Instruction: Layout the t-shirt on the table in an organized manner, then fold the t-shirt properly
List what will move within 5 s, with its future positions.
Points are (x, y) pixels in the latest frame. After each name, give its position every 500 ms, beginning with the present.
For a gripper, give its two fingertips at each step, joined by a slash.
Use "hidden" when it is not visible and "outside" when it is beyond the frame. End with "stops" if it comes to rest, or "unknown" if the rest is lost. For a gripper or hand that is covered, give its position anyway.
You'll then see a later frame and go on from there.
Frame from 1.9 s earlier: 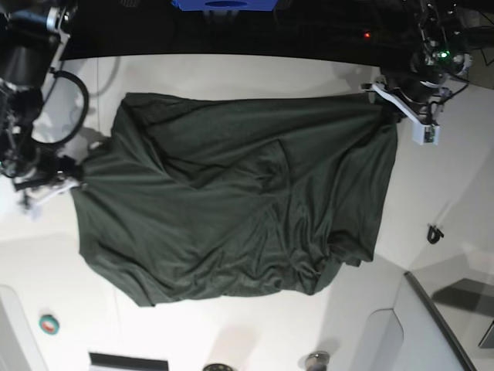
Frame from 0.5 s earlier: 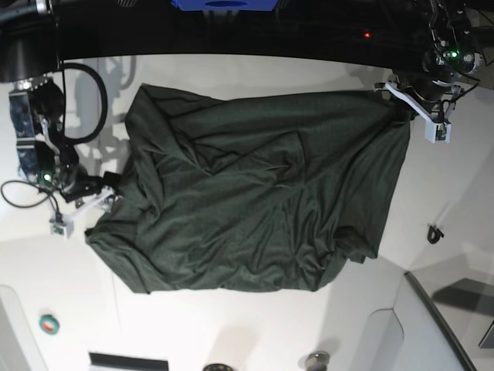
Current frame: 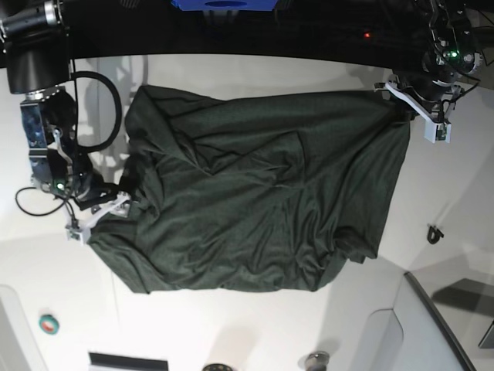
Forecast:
dark green t-shirt: (252, 191) (253, 191) (253, 191) (242, 172) (239, 168) (239, 167) (239, 167) (230, 160) (231, 158) stops
robot's left gripper: (403, 116)/(402, 117) (403, 116)/(402, 116) (404, 116)/(402, 116) (403, 112)/(401, 112) (403, 113)/(401, 113) (403, 113)/(401, 113) (403, 113)/(401, 113) (401, 105)/(400, 105) (401, 98)/(399, 98) (418, 81)/(403, 82) (423, 111)/(410, 116)
robot's right gripper: (131, 206)/(98, 197) (141, 203)/(118, 196) (128, 200)/(127, 200) (76, 153)/(75, 153) (103, 167)/(75, 156) (143, 169)/(119, 160) (108, 165)/(107, 164) (44, 97)/(43, 96) (60, 105)/(59, 104) stops

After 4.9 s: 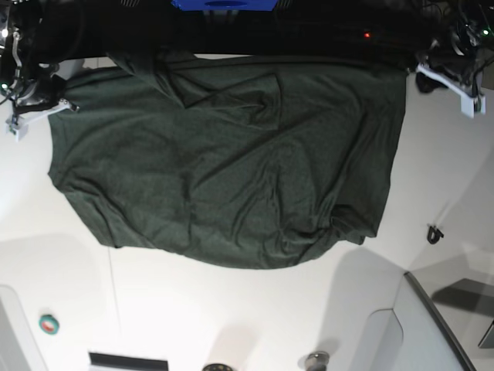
dark green t-shirt: (232, 155) (226, 157) (218, 159) (211, 161) stops
robot's left gripper: (435, 87)/(420, 91) (351, 155)/(351, 155) (301, 208)/(301, 208) (353, 199)/(352, 199) (378, 112)/(369, 120) (379, 121)/(360, 115) (388, 140)/(378, 137) (393, 146)/(374, 139) (388, 146)/(368, 139) (397, 130)/(366, 122) (392, 143)/(362, 137)
robot's right gripper: (62, 103)/(61, 102) (61, 111)/(60, 110) (59, 128)/(58, 127) (62, 132)/(61, 132) (61, 127)/(60, 127) (61, 130)/(60, 129) (62, 130)/(60, 129) (62, 133)/(60, 132) stops

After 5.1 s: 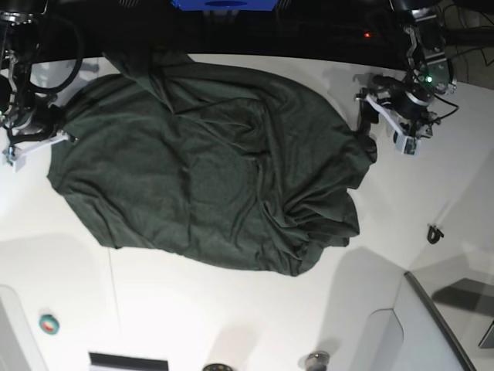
dark green t-shirt: (209, 162) (209, 163) (209, 163) (213, 166) (219, 170) (224, 174) (229, 178) (230, 176) (230, 171) stops
robot's left gripper: (394, 140)/(363, 132) (391, 135)/(361, 128) (375, 157)/(345, 150) (375, 150)/(373, 149) (404, 129)/(402, 128) (407, 114)/(405, 113) (391, 124)/(390, 123) (391, 90)/(390, 89) (397, 92)/(395, 91) stops
robot's right gripper: (62, 135)/(61, 134) (61, 142)/(60, 141) (62, 141)/(61, 141) (62, 141)/(61, 140) (75, 150)/(74, 149) (71, 129)/(70, 128) (75, 163)/(73, 162) (72, 119)/(70, 118) (111, 133)/(83, 128) (180, 117)/(152, 120) (177, 115)/(174, 115)

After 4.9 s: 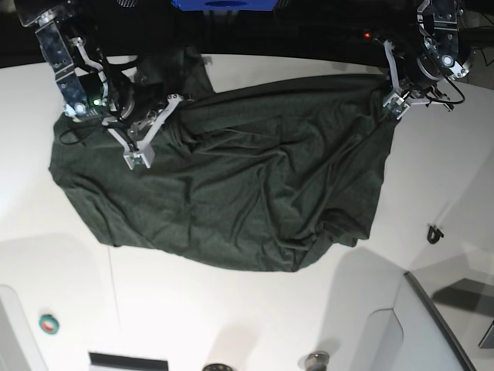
dark green t-shirt: (230, 168) (230, 169) (230, 168) (230, 169) (230, 171) (231, 176) (233, 179) (233, 179) (236, 178) (242, 176) (243, 176)
robot's left gripper: (395, 91)/(394, 89) (395, 93)/(394, 91) (395, 92)/(394, 91) (395, 91)/(394, 90) (395, 90)/(394, 89) (395, 91)/(394, 90) (395, 88)/(394, 87) (397, 93)/(396, 92) (415, 95)/(414, 94) (415, 95)/(414, 94) (418, 92)/(417, 90)
robot's right gripper: (173, 115)/(170, 116) (181, 168)/(180, 168) (202, 121)/(173, 126) (184, 117)/(183, 118) (195, 149)/(194, 150) (192, 287)/(190, 287) (166, 178)/(130, 172) (96, 119)/(68, 105) (78, 127)/(75, 126) (63, 183)/(60, 182) (88, 165)/(69, 161)

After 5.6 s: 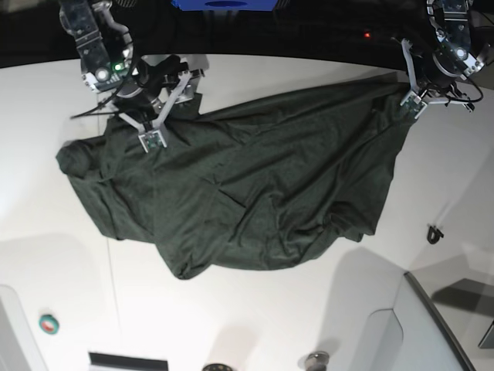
dark green t-shirt: (245, 175) (245, 175) (245, 175) (247, 176) (247, 176) (243, 174) (237, 160) (236, 154) (236, 153) (236, 152) (225, 159)
robot's left gripper: (416, 94)/(415, 92) (414, 88)/(413, 87) (414, 88)/(412, 87) (415, 96)/(414, 95) (415, 96)/(414, 94) (417, 109)/(416, 108) (411, 75)/(410, 73) (407, 72)/(406, 71) (403, 76)/(401, 75) (402, 76)/(400, 75) (402, 120)/(400, 118)
robot's right gripper: (191, 107)/(162, 115) (122, 152)/(83, 145) (136, 155)/(113, 150) (137, 206)/(135, 206) (134, 211)/(132, 211) (78, 162)/(76, 162) (86, 101)/(84, 101) (90, 103)/(68, 97) (95, 110)/(75, 104) (97, 104)/(96, 104) (85, 130)/(84, 130)

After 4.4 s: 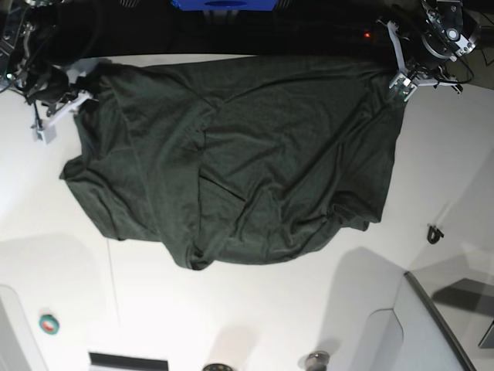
dark green t-shirt: (237, 153) (232, 150) (194, 194) (155, 238) (117, 282) (205, 209) (207, 198) (209, 188) (211, 178) stops
robot's left gripper: (402, 76)/(400, 75) (404, 100)/(402, 99) (399, 201)/(398, 199) (393, 325)/(392, 323) (463, 361)/(462, 359) (406, 153)/(405, 151) (426, 121)/(424, 120) (418, 92)/(417, 91) (418, 87)/(417, 86) (435, 95)/(418, 79) (466, 110)/(444, 93)
robot's right gripper: (99, 109)/(91, 107) (86, 114)/(84, 114) (68, 233)/(67, 233) (65, 369)/(64, 369) outside (73, 148)/(72, 149) (57, 130)/(56, 130) (71, 115)/(69, 115) (69, 110)/(63, 111) (58, 107)/(34, 109) (42, 122)/(18, 123)

